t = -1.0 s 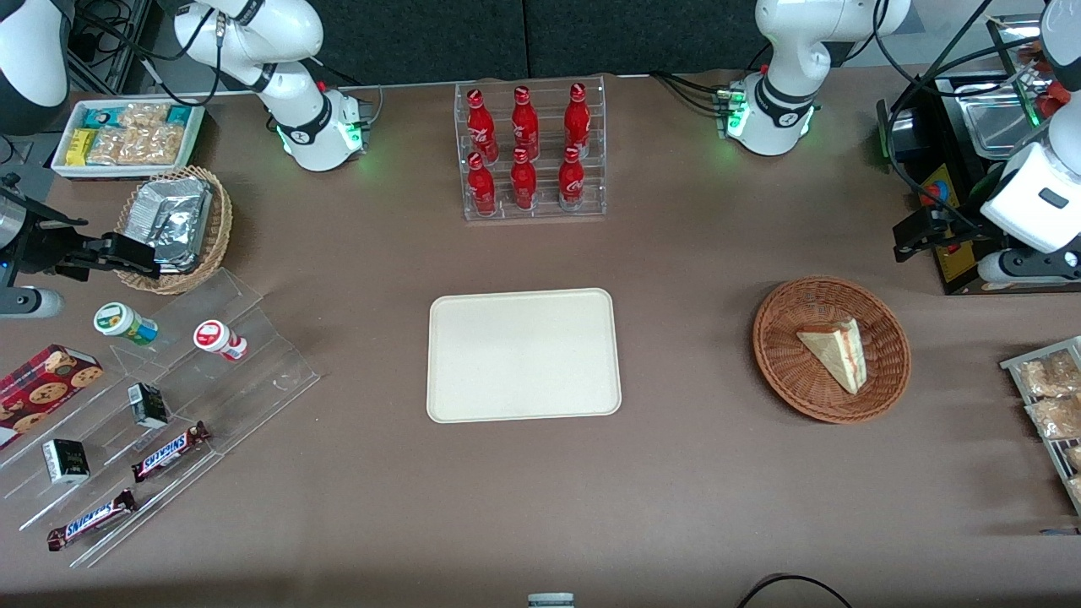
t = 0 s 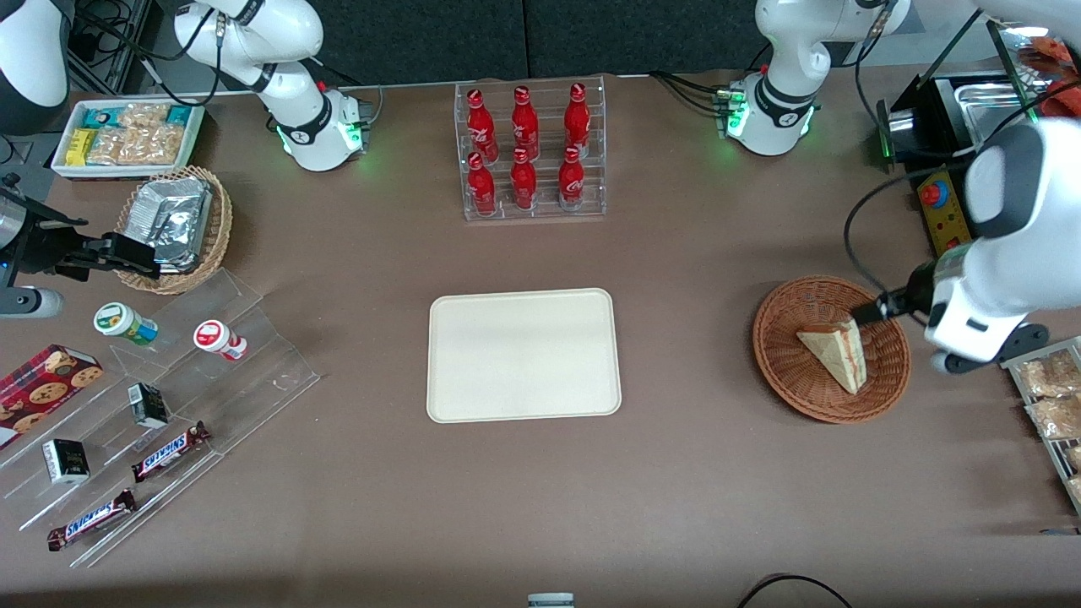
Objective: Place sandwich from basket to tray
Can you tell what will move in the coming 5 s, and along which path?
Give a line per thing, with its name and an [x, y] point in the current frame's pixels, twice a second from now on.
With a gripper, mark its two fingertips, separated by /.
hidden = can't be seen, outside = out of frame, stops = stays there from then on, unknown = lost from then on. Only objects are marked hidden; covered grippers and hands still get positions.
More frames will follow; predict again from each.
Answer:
triangular sandwich: [838, 353] [838, 353] [838, 353] [840, 353] [847, 352] hidden hidden hidden [548, 344] stops
gripper: [856, 315]/[910, 294] [833, 338]/[874, 311] [831, 343]/[869, 316] [812, 356]/[847, 332] [835, 357]/[851, 345] [788, 355]/[798, 343] [636, 326]/[644, 319] [564, 329]/[574, 327] [546, 337]/[554, 337] [541, 343]/[555, 343] [522, 343]/[568, 345]

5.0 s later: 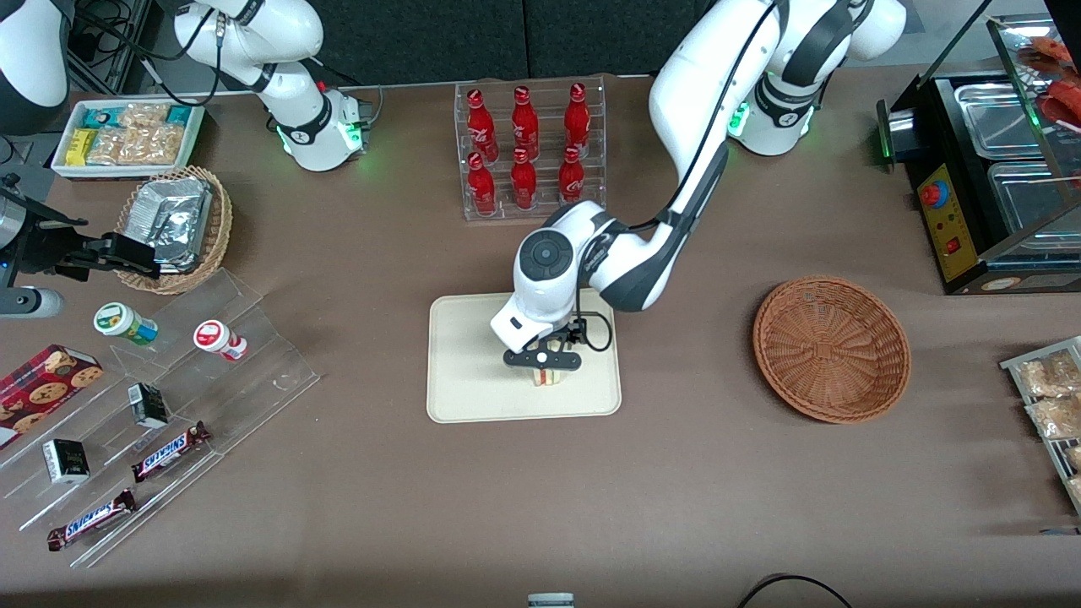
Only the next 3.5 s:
gripper: [522, 343]/[568, 345] [584, 344]/[637, 340] [709, 309]/[764, 310] [846, 249]/[904, 248] [891, 237]/[957, 234] [920, 238]/[989, 232] [926, 243]/[994, 236] [906, 229]/[975, 224]

